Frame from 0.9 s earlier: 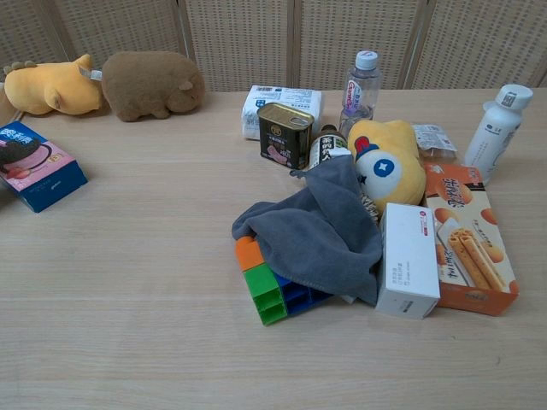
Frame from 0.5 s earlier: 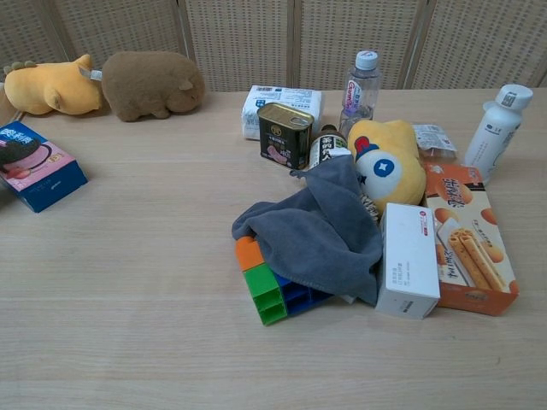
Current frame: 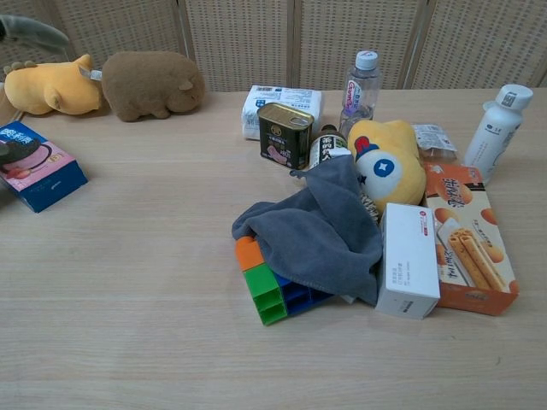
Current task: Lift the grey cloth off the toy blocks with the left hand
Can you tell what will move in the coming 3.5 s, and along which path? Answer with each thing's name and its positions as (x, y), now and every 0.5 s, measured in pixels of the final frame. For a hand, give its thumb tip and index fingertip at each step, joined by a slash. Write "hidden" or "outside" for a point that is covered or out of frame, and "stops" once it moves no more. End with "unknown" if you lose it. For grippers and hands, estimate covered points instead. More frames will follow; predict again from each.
grey cloth: (316, 232) (316, 232) (316, 232) (319, 231) (319, 227) (293, 180) (257, 74) (209, 3)
left robot hand: (7, 150)/(68, 42) (137, 203)/(204, 122) (216, 218)/(279, 145) (275, 229)/(333, 164) (292, 223)/(322, 177) (270, 165)/(278, 130) (239, 67)/(240, 31) outside

